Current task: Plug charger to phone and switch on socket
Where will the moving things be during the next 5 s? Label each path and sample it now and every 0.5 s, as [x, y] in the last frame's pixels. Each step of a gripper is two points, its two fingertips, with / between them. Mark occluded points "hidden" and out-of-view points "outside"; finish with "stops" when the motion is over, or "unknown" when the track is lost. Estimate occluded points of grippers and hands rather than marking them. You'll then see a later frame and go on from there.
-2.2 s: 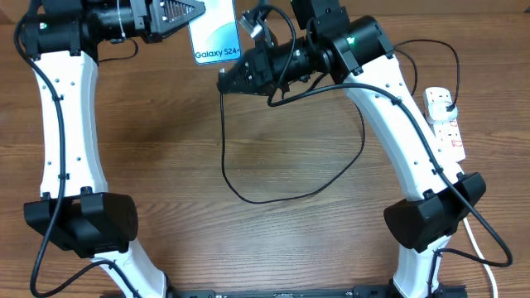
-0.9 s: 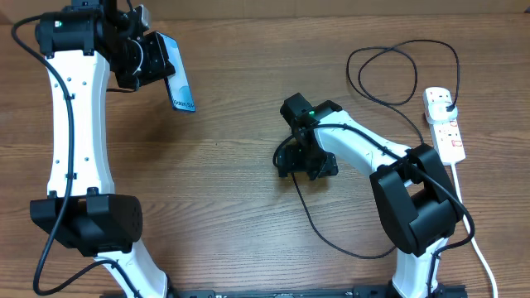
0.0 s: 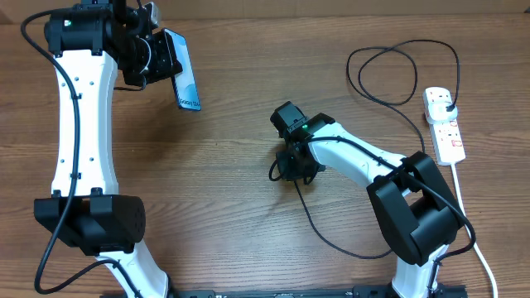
blue-screen smartphone: [182, 70] [182, 70] [227, 37] [237, 33] [250, 34] [250, 31] [250, 27] [250, 23] stops
black charger cable plug: [292, 172] [292, 171] [280, 145] [275, 125] [256, 103] [253, 97] [246, 92] [247, 90] [251, 86] [254, 82] [254, 82]
robot's left gripper: [179, 70]/[179, 69] [179, 70]/[179, 69] [224, 26]/[224, 26] [230, 25]/[230, 25] [242, 25]/[242, 25] [242, 22]/[242, 22] [242, 18]/[242, 18] stops
robot's right gripper: [290, 175]/[298, 174] [294, 176]/[294, 176] [278, 152]/[278, 152] [272, 131]/[272, 131] [256, 111]/[256, 111] [251, 107]/[251, 107] [245, 101]/[245, 101] [248, 98]/[248, 98] [249, 95]/[249, 95] [253, 90]/[253, 90] [253, 90]/[253, 90]

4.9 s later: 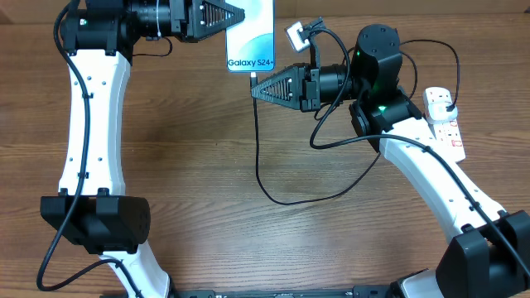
blue-screen smartphone: [250, 22] [250, 22] [250, 22] [250, 23] [250, 23] [249, 35] [246, 90] [257, 123] [258, 135] [263, 142] [263, 144]
black charger cable plug: [254, 82] [254, 82] [252, 82] [252, 81] [251, 81] [250, 90] [244, 136] [259, 162] [264, 171] [265, 176] [265, 178]
robot's left gripper: [241, 14]/[241, 14] [241, 14]/[241, 14] [241, 14]/[241, 14] [242, 14]/[242, 14] [242, 15]/[242, 14] [242, 15]/[242, 14] [235, 79]/[236, 78] [256, 123]/[256, 123] [257, 135]/[258, 135] [257, 144]/[264, 139] [250, 146]/[273, 130]
robot's right gripper: [253, 90]/[253, 90] [253, 90]/[253, 90] [251, 89]/[251, 89] [250, 87]/[250, 87] [250, 87]/[250, 87] [252, 82]/[252, 80] [285, 89]/[293, 101] [329, 134]/[361, 151] [331, 135]/[363, 152] [330, 136]/[363, 153] [331, 148]/[363, 166]

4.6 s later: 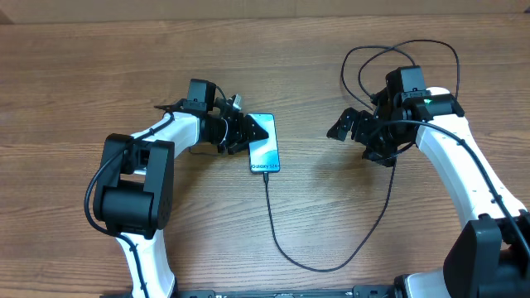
robot's left gripper: [256, 144]/[268, 137] [245, 147]/[270, 131] [209, 118]/[244, 106] [191, 86]/[230, 74] stops
robot's right gripper: [331, 137]/[363, 154] [331, 148]/[363, 166] [357, 147]/[391, 168] [462, 133]/[492, 166] [488, 109]/[518, 139] [467, 115]/[496, 142] [458, 123]/[487, 149] [456, 125]/[484, 151] [454, 125]/[483, 151] [464, 129]/[492, 158] [446, 119]/[487, 144]

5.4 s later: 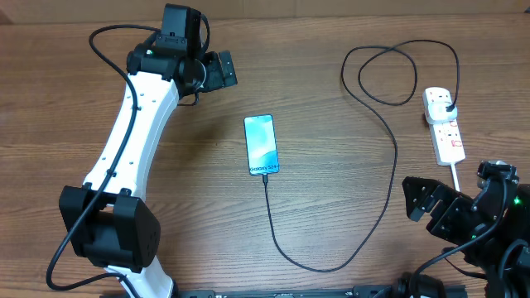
robot's left gripper: [191, 86]/[230, 74] [191, 86]/[230, 74] [191, 86]/[230, 74] [191, 86]/[230, 74] [191, 86]/[230, 74] [191, 86]/[230, 74] [191, 86]/[230, 74] [187, 85]/[226, 74] [147, 123]/[191, 112] [126, 182]/[172, 175] [136, 178]/[181, 174]
robot's right gripper: [406, 183]/[449, 200] [406, 172]/[448, 187] [376, 170]/[420, 159] [376, 166]/[422, 154] [372, 170]/[417, 162] [376, 169]/[421, 162] stops

